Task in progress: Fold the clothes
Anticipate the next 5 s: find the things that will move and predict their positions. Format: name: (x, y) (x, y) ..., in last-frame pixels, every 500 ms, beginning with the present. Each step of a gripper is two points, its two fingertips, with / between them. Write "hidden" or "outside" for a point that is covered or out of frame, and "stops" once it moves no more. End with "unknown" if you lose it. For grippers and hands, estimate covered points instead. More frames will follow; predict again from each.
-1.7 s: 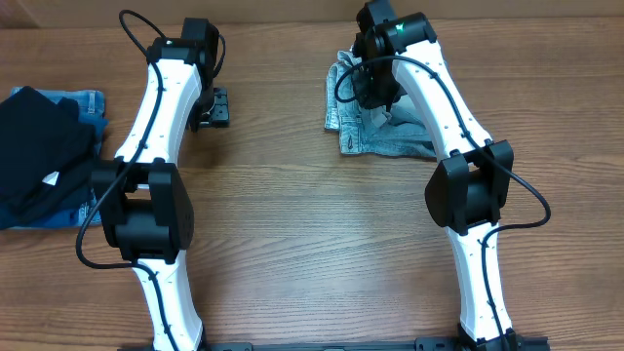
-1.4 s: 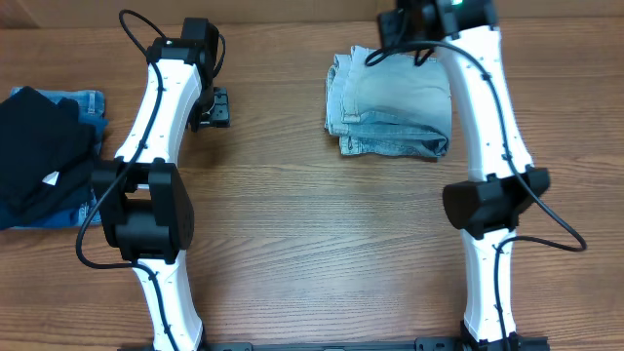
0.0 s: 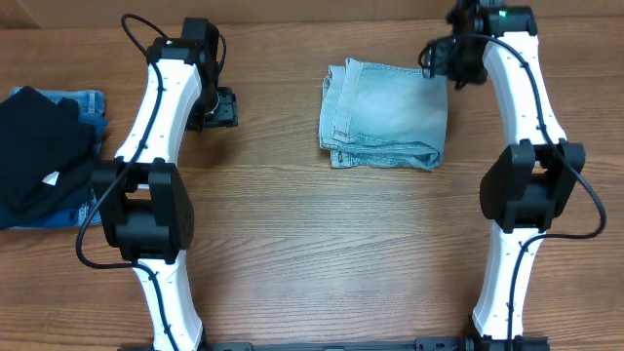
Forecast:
light blue jeans: (384, 114) (362, 122) (319, 126) (316, 127) (307, 126) (298, 125) (308, 124) (323, 125) (240, 129) (123, 108) (69, 90)
robot's left gripper: (199, 128)/(229, 125) (200, 129)/(230, 125) (199, 129)/(230, 125) (227, 132)/(266, 121) (239, 128)/(278, 116) (238, 128)/(277, 117) (257, 136)/(291, 123) (303, 132)/(304, 132) (246, 112)/(247, 112) (102, 110)/(105, 110) (7, 106)/(9, 106)
robot's right gripper: (422, 76)/(454, 80) (391, 139)/(419, 146) (312, 157)/(333, 165) (352, 118)/(375, 115) (347, 154)/(367, 153) (336, 160)/(355, 160) (343, 159)/(362, 159) (347, 161)/(365, 161) (381, 120)/(400, 122) (415, 105)/(436, 108) (416, 108)/(437, 111)

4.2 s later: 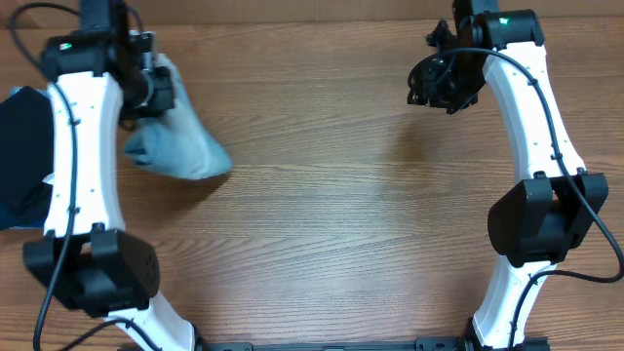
light blue jeans: (172, 131) (80, 88) (59, 93) (52, 105) (41, 133) (33, 142) stops
robot's left gripper: (162, 108)/(164, 107) (37, 98)/(40, 99) (12, 100)/(14, 100) (25, 111)/(27, 111) outside outside (11, 105)/(65, 92) (131, 67)/(181, 65) (113, 80)/(175, 84) (155, 173)/(213, 184) (180, 199)/(228, 202)
robot's right gripper: (408, 103)/(428, 106) (415, 106)/(436, 109) (416, 108)/(437, 110) (416, 110)/(437, 113) (416, 112)/(438, 115) (417, 115)/(438, 118) (409, 92)/(445, 94) (414, 79)/(460, 77) (451, 62)/(506, 66) (462, 175)/(521, 177) (458, 191)/(515, 195)

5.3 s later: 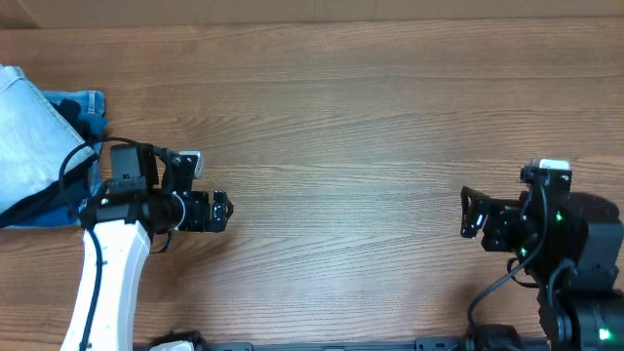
robot's left gripper: (189, 208)/(232, 209) (194, 217)/(235, 215) (193, 217)/(235, 215) (193, 217)/(235, 215) (193, 217)/(235, 215) (164, 181)/(215, 187) (167, 193)/(222, 200) (164, 203)/(219, 208) stops
robot's right gripper: (459, 194)/(517, 197) (466, 229)/(526, 227) (459, 190)/(516, 191) (453, 195)/(508, 196) stops

